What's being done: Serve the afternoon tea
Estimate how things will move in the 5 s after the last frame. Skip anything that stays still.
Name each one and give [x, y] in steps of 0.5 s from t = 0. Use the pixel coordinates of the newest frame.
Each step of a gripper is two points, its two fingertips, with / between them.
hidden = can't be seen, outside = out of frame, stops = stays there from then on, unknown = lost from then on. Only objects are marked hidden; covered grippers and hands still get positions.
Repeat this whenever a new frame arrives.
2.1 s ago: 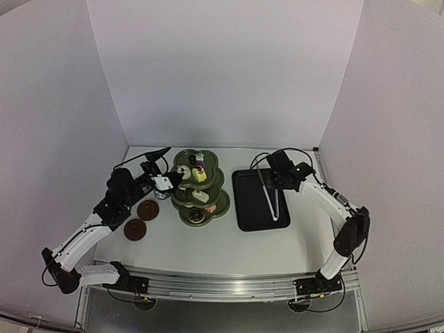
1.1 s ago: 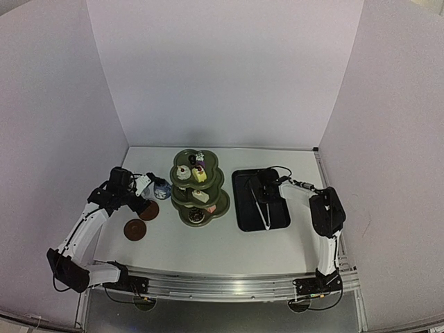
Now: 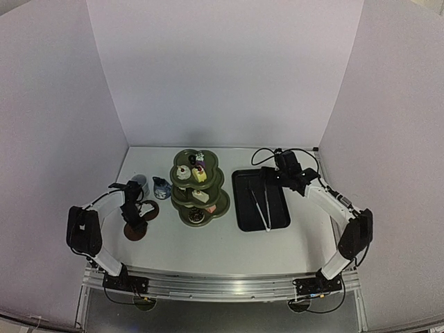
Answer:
brown wooden coaster: [135, 230] [135, 230] [135, 230] [158, 244] [183, 252] [212, 248] stops
brown wooden coaster: [148, 210] [148, 210] [148, 210] [148, 210] [148, 210] [148, 210] [148, 210] [148, 210] [148, 210] [148, 211] [164, 240]
left gripper: [136, 232]/[147, 225] [135, 240]/[144, 241] [137, 236]/[143, 235] [158, 244]/[163, 244] [181, 250]/[186, 251] [206, 248]/[214, 250] [197, 241]/[214, 243] [159, 231]/[173, 232] [143, 221]/[153, 222] [144, 222]/[151, 222] [158, 251]/[164, 253]
right gripper: [262, 180]/[262, 168] [263, 182]/[265, 168] [267, 185]/[272, 171] [265, 191]/[268, 179] [265, 195]/[267, 184] [269, 195]/[271, 183] [266, 197]/[269, 185] [260, 198]/[263, 185] stops

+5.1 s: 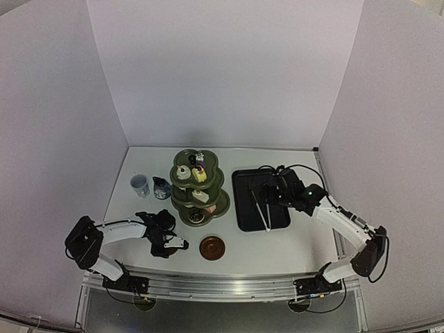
left gripper: [160, 256]/[166, 257] [166, 258]/[173, 259] [167, 257]/[174, 259] [158, 237]/[165, 237] [143, 205]/[150, 202] [139, 183]/[146, 179] [153, 180]/[159, 177] [157, 184]/[162, 182] [157, 185]/[162, 183] [157, 189]/[162, 187] [156, 192]/[161, 190]

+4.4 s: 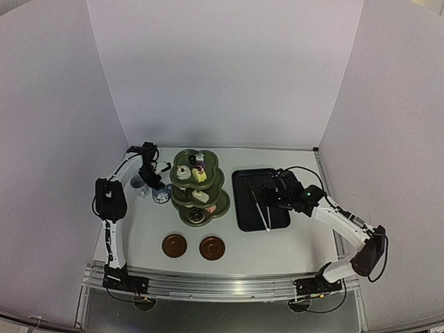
blue patterned pitcher: [162, 193] [161, 196] [161, 198] [156, 200] [158, 217] [181, 239] [212, 239] [214, 242] [214, 243] [212, 246] [212, 247]
left gripper: [157, 189]/[162, 187] [156, 191]/[161, 189] [155, 194]/[160, 192] [151, 197]/[156, 194] [151, 214]/[156, 212] [173, 236]/[178, 234] [202, 239]/[207, 236] [206, 244]/[211, 242] [207, 246]/[212, 244] [204, 248]/[209, 246] [203, 249]/[208, 246]
right gripper: [259, 202]/[262, 189] [259, 202]/[262, 190] [259, 203]/[262, 190] [259, 203]/[262, 190] [260, 203]/[263, 190] [262, 203]/[265, 190] [269, 205]/[271, 193] stops

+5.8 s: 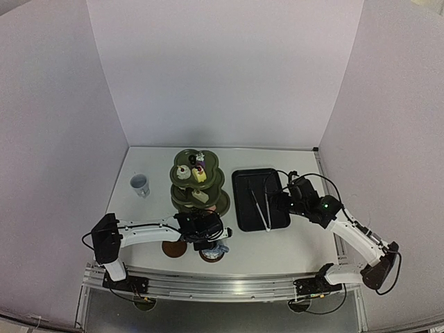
left gripper: [204, 249]/[209, 247] [204, 249]/[209, 247] [201, 248]/[209, 246] [195, 247]/[211, 244] [167, 215]/[182, 206] [140, 186]/[152, 172] [132, 185]/[139, 181] [132, 180]/[137, 179] [139, 178]/[142, 180] [137, 181]/[141, 182] [134, 185]/[138, 185]
right gripper: [269, 206]/[271, 194] [269, 206]/[271, 194] [267, 206]/[269, 193] [265, 205]/[267, 193] [264, 204]/[266, 192] [262, 203]/[264, 191] [259, 203]/[262, 191] [257, 202]/[259, 189] [252, 201]/[255, 189] stops

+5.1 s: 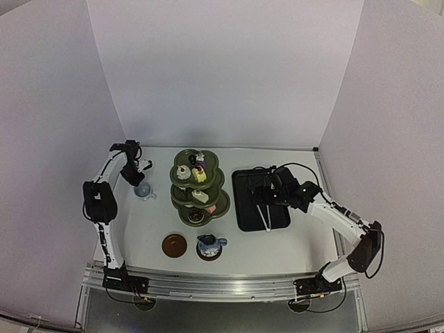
light blue mug: [144, 191] [149, 210] [162, 216] [171, 228] [173, 234] [172, 237] stops
left gripper: [134, 185]/[138, 185] [137, 206]/[142, 206] [149, 214]/[153, 213] [158, 224]/[162, 224] [160, 231]/[164, 230] [160, 233]/[164, 233] [160, 236]/[164, 235] [160, 236]/[166, 236] [159, 227]/[166, 225] [143, 206]/[151, 200] [115, 199]/[125, 195]
right gripper: [252, 200]/[255, 188] [258, 202]/[261, 189] [261, 203]/[264, 190] [258, 201]/[261, 188] [255, 200]/[258, 188] [254, 201]/[256, 188] [252, 202]/[255, 189] [252, 202]/[255, 189] [256, 200]/[258, 188] [274, 199]/[276, 185] [299, 207]/[301, 191]

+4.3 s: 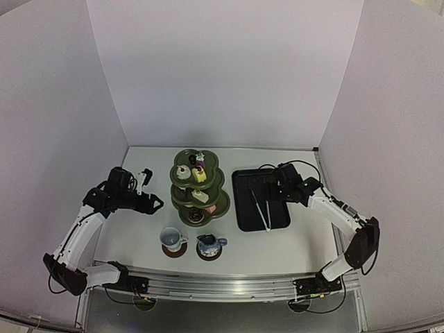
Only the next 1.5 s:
left gripper: [155, 210]/[163, 203] [117, 198]/[127, 194] [115, 205]/[128, 200] [115, 210]/[130, 205]
right gripper: [263, 196]/[264, 184] [297, 203]/[298, 187] [301, 217]/[303, 199] [302, 225]/[305, 207]

